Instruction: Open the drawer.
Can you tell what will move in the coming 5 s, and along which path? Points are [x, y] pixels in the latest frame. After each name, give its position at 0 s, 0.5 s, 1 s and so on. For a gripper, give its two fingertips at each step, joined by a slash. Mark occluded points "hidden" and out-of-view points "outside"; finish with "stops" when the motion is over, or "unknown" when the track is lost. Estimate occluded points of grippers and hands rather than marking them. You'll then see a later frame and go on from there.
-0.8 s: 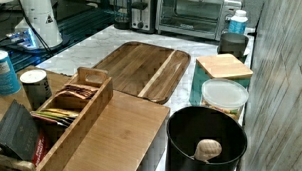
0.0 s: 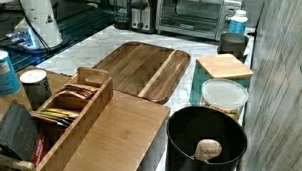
wooden drawer with black handle: [74, 126] [74, 126] [74, 126] [74, 126] [74, 126] [74, 126] [74, 126] [74, 126] [76, 123] [79, 120] [87, 112]
black two-finger gripper: outside outside [124, 38]/[142, 34] [116, 57]/[135, 48] [109, 75]/[128, 62] [106, 83]/[126, 74] [103, 91]/[124, 85] [102, 95]/[125, 89] [106, 93]/[127, 86] [110, 90]/[130, 82] [118, 83]/[136, 76]

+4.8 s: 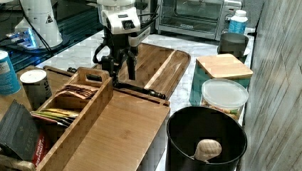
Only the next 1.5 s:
wooden drawer with black handle: [81, 118] [96, 102] [109, 90] [115, 84]
black two-finger gripper: [113, 88]/[132, 80] [125, 76]/[142, 69] [134, 66]/[149, 60] [139, 60]/[153, 56]

